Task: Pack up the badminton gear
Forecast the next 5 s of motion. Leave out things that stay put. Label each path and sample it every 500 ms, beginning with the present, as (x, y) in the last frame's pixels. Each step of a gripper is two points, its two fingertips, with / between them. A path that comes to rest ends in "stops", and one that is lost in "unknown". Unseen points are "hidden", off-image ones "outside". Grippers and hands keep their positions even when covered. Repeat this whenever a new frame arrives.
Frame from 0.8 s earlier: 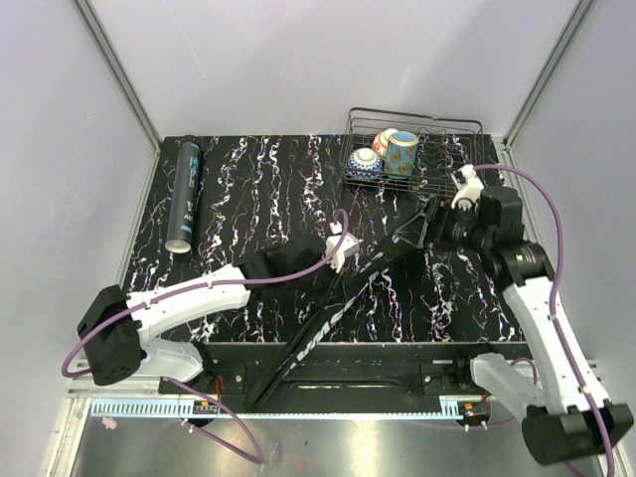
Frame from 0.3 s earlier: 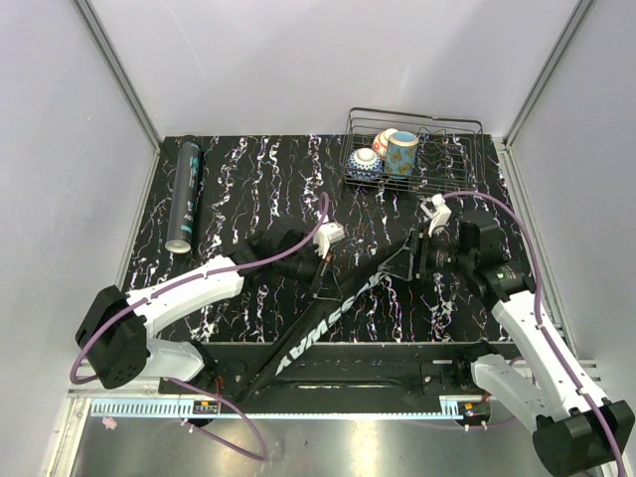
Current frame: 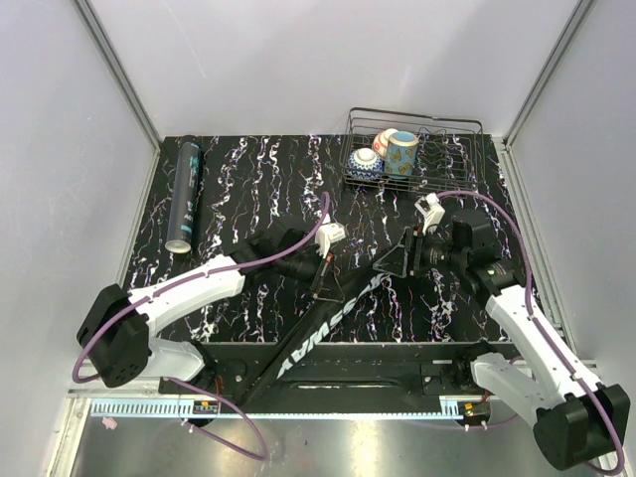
black racket bag: (339, 299) (338, 301) (337, 302) (332, 299) (329, 293) (327, 289) (328, 287) (330, 287) (327, 282) (324, 254) (322, 225)
robot's left gripper: (344, 298)/(344, 298) (345, 298)/(345, 298) (345, 297)/(345, 297) (338, 297)/(339, 298) (325, 278)/(335, 287) (323, 239)/(344, 246) (373, 243)/(383, 248) (388, 248)/(393, 254) (394, 254)/(395, 254) (384, 232)/(384, 232) (349, 193)/(350, 193)
robot's right gripper: (374, 265)/(384, 263) (368, 267)/(373, 266) (370, 264)/(370, 264) (346, 286)/(346, 286) (350, 281)/(350, 281) (345, 274)/(345, 274) (343, 273)/(343, 273) (344, 273)/(344, 273) (348, 274)/(348, 274) (332, 289)/(332, 289) (294, 332)/(294, 332)

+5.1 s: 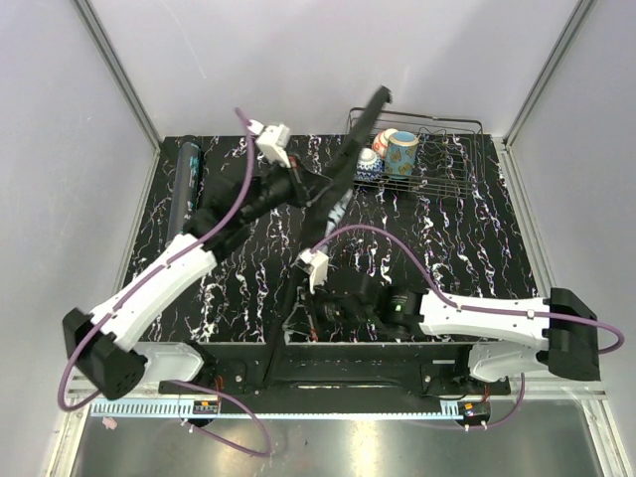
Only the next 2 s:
black racket bag: (321, 218) (274, 227) (251, 230) (248, 228) (258, 228)
robot's left gripper: (328, 178)/(329, 178) (248, 159)/(249, 159) (242, 166)/(243, 166) (238, 168)/(239, 168) (237, 154)/(262, 143)
robot's right gripper: (284, 326)/(284, 326) (270, 329)/(270, 329) (270, 348)/(270, 348) (275, 358)/(279, 355) (315, 320)/(336, 310)

